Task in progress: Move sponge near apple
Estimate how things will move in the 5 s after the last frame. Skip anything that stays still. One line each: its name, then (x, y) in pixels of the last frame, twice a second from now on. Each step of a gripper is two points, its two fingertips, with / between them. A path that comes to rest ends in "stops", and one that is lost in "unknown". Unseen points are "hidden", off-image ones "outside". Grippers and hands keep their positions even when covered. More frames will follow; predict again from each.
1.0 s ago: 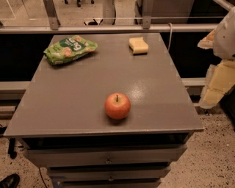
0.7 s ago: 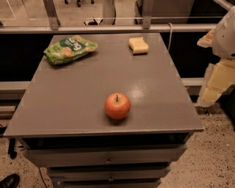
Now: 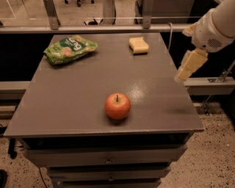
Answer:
yellow sponge: (138, 46) (138, 46) (138, 46) (138, 46) (138, 46) (137, 47) (133, 50) (133, 51) (133, 53) (140, 54) (142, 61)
robot gripper: (178, 80)/(183, 32) (158, 64)/(170, 28) (148, 58)/(163, 30) (141, 55)/(157, 33) (135, 52)/(151, 35) (133, 53)/(142, 41) (131, 57)/(138, 46) (131, 57)/(138, 47) (133, 59)/(138, 49) (144, 62)/(145, 49) (149, 69)/(148, 55)

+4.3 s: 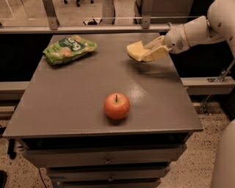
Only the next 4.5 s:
yellow sponge: (139, 52) (142, 58) (144, 65) (146, 72) (147, 80) (148, 87) (147, 91) (148, 99) (148, 102) (148, 102)
robot gripper: (143, 59)/(144, 47) (147, 66)/(147, 53) (152, 74)/(150, 59) (155, 81)/(152, 66) (156, 89)/(153, 73) (157, 96)/(153, 80) (157, 100)/(152, 84) (163, 110)/(149, 79) (170, 112)/(153, 73) (175, 111)/(157, 68)

